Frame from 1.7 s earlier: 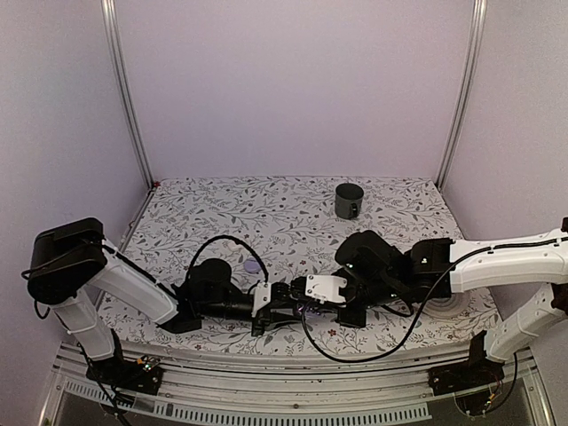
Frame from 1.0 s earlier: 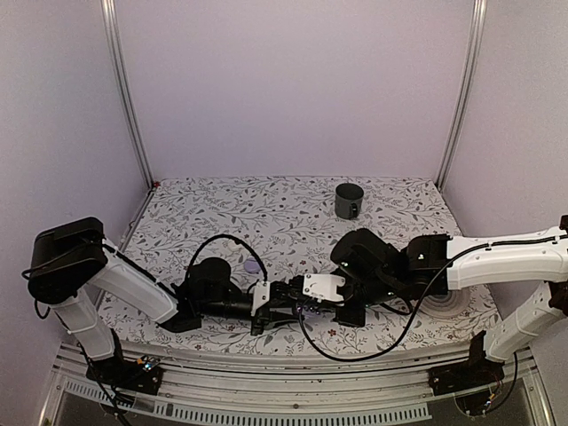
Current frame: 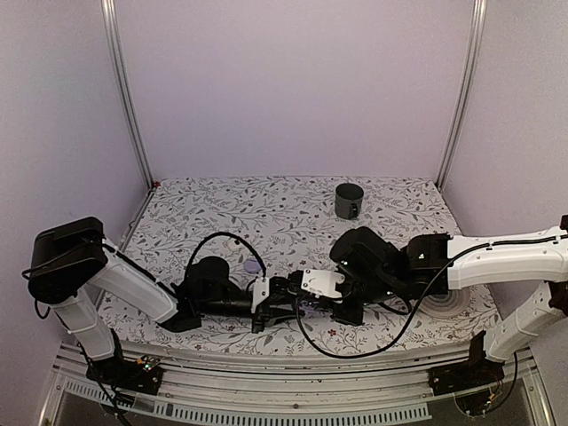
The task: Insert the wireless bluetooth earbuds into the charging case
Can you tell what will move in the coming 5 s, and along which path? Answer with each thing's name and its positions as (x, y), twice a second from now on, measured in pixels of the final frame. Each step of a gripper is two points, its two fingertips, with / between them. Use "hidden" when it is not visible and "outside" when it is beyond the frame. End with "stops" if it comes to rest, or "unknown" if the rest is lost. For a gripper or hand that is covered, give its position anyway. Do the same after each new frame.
glossy purple earbud charging case: (308, 304) (306, 295) (305, 284) (304, 268) (305, 258) stops
robot's left gripper: (304, 303)/(304, 315) (304, 297)/(305, 309) (303, 292)/(304, 304) (296, 269)/(301, 280) (301, 261)/(305, 272) stops
robot's right gripper: (316, 310)/(317, 303) (311, 303)/(314, 293) (321, 276)/(325, 267) (323, 258)/(335, 252) (316, 250)/(335, 251) (313, 254)/(333, 256) (309, 254)/(327, 257) (310, 257)/(328, 260) (305, 259)/(323, 260) (307, 256)/(325, 257) (309, 255)/(327, 256)

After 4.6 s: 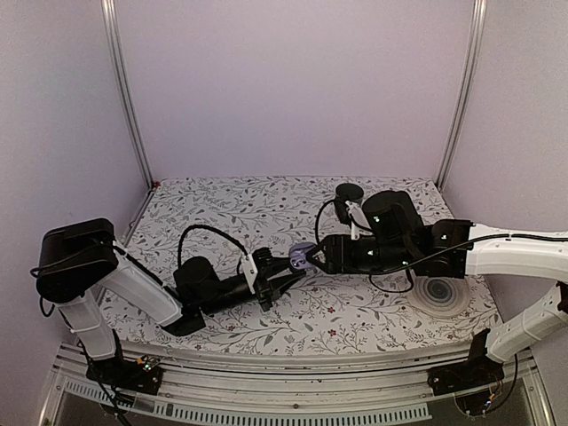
glossy purple earbud charging case: (303, 256) (303, 257) (303, 257) (304, 258) (305, 259) (306, 261) (306, 262) (307, 264) (311, 271) (314, 275) (313, 265)
robot's left gripper: (300, 262)/(305, 273) (300, 262)/(305, 273) (300, 261)/(305, 272) (301, 263)/(305, 274) (301, 264)/(306, 275) (302, 265)/(306, 276) (302, 267)/(306, 278) (302, 268)/(306, 279) (306, 281)/(307, 292) (312, 282)/(311, 294) (310, 266)/(310, 276)
robot's right gripper: (309, 255)/(327, 256) (308, 255)/(325, 255) (306, 252)/(324, 252) (311, 246)/(328, 246) (322, 249)/(328, 249) (317, 255)/(325, 255) (317, 259)/(325, 258) (320, 258)/(332, 258) (334, 225)/(339, 225) (310, 261)/(311, 260) (306, 271)/(307, 269)

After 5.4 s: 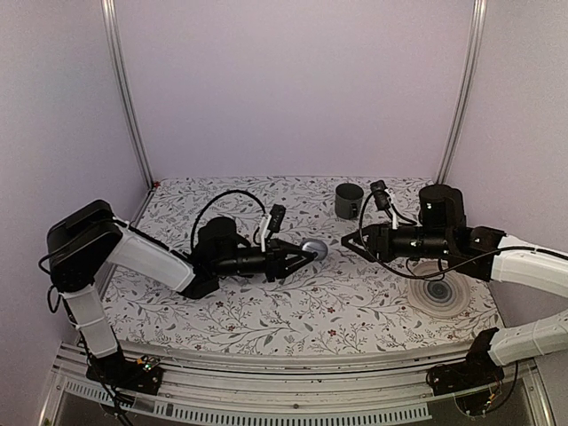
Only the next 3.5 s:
glossy purple earbud charging case: (313, 249) (312, 281) stops
robot's left gripper: (309, 253)/(312, 257) (308, 285)/(312, 283) (297, 279)/(317, 270) (269, 230)/(294, 229) (183, 205)/(210, 197) (126, 221)/(156, 213) (120, 229)/(152, 226) (128, 216)/(159, 217)
robot's right gripper: (341, 242)/(352, 239) (347, 237)/(362, 236) (350, 233)/(376, 233) (400, 217)/(427, 224) (444, 223)/(471, 231) (432, 221)/(461, 222) stops

